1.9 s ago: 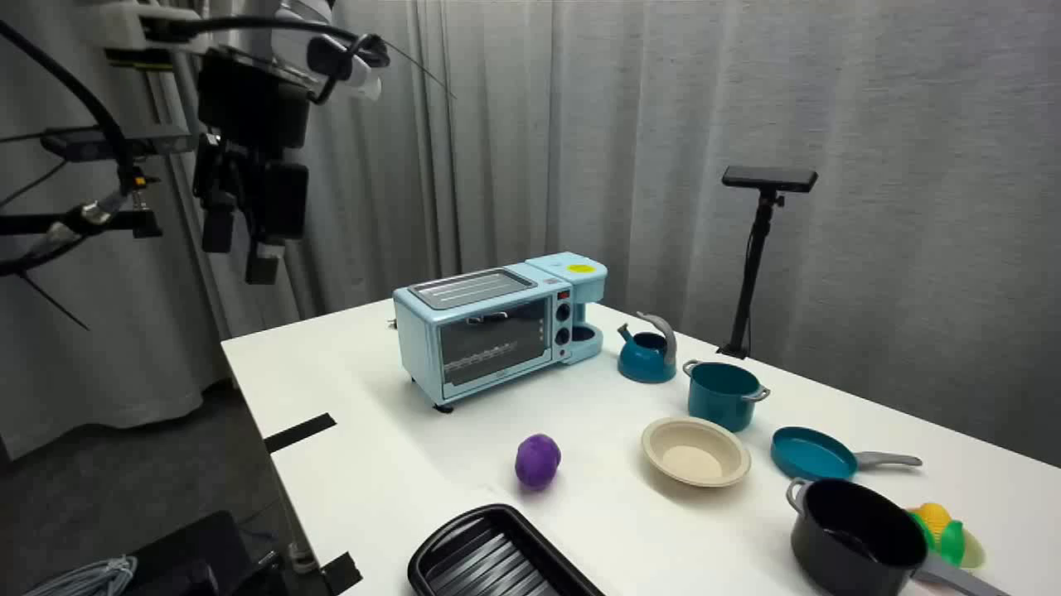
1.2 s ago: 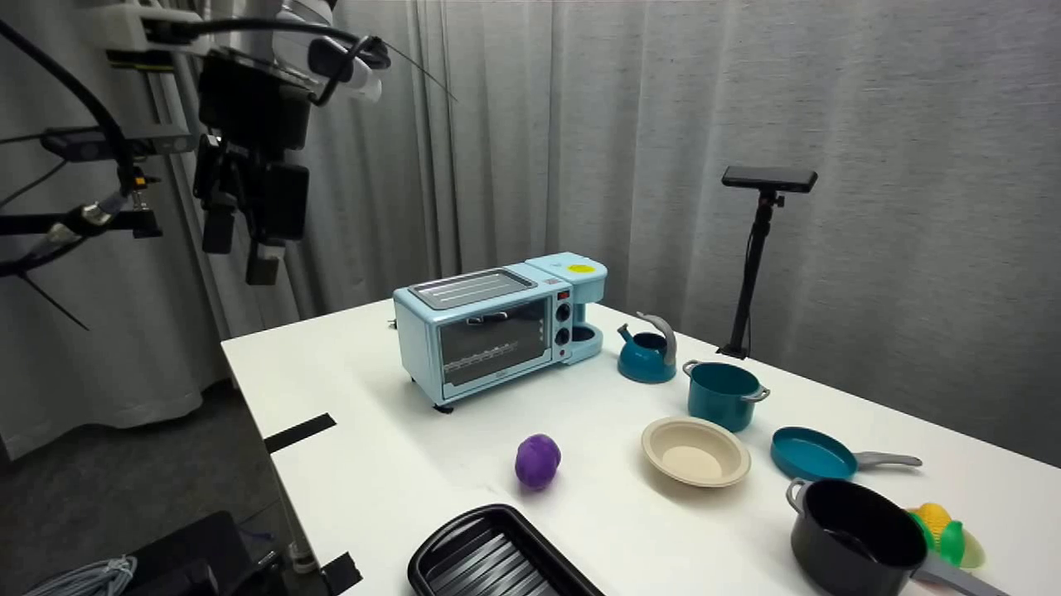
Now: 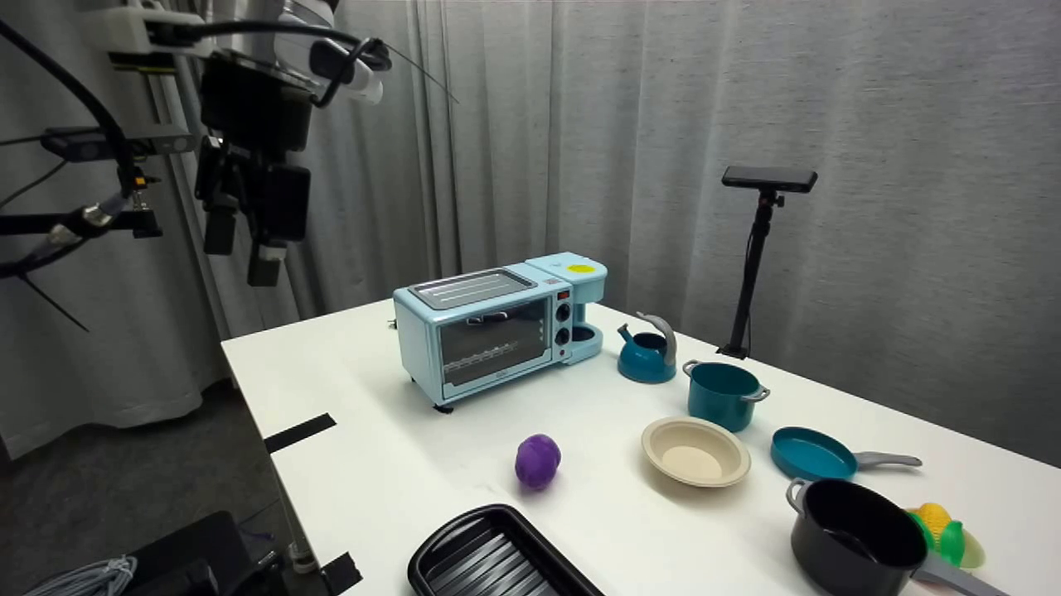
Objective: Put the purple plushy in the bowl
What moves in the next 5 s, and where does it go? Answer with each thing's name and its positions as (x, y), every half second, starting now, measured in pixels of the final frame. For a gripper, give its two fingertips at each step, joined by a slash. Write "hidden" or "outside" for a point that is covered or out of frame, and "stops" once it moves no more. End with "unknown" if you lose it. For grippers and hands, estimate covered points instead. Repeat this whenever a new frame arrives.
gripper: (263, 283)/(222, 255) (284, 279)/(241, 254) (323, 270)/(280, 251) (327, 272)/(284, 253) (328, 272)/(285, 253) (460, 211)/(411, 198) (560, 216)/(503, 202) (566, 220)/(508, 207) (545, 311)/(492, 295) (545, 381)/(495, 363) (546, 398)/(497, 380)

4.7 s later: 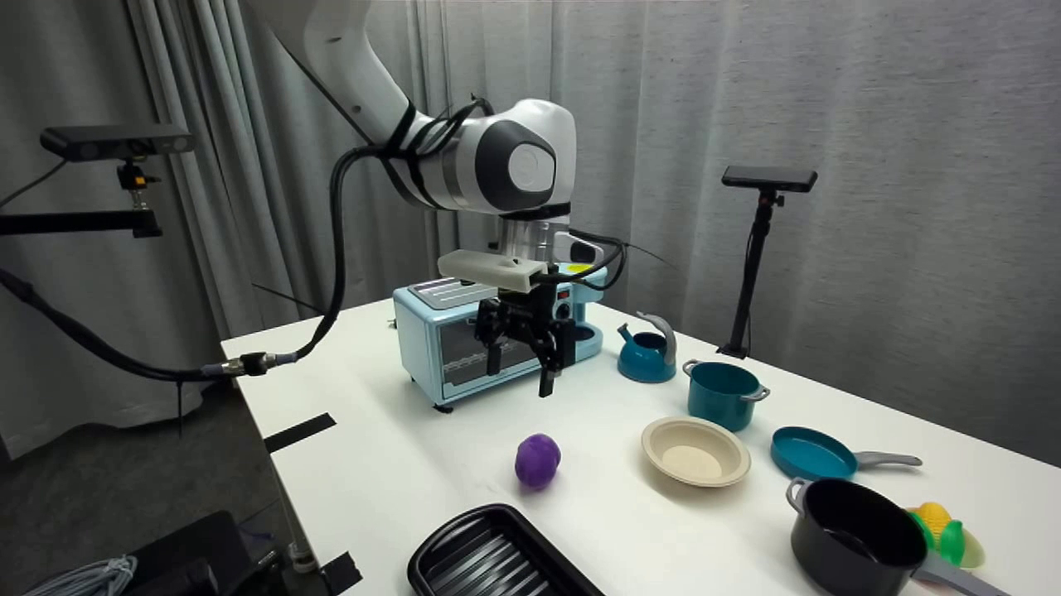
purple plushy: (537, 462) (537, 462) (537, 462) (537, 462) (541, 454) (548, 438) (600, 401) (661, 389) (686, 402) (686, 416) (682, 427)
gripper: (545, 395)/(496, 376) (549, 406)/(499, 389) (555, 439)/(504, 425) (563, 449)/(513, 436) (560, 468)/(522, 457) (559, 446)/(541, 442) (603, 397)/(591, 395) (675, 391)/(662, 388) (701, 407)/(688, 403) (693, 428)/(680, 424) (703, 428)/(666, 415)

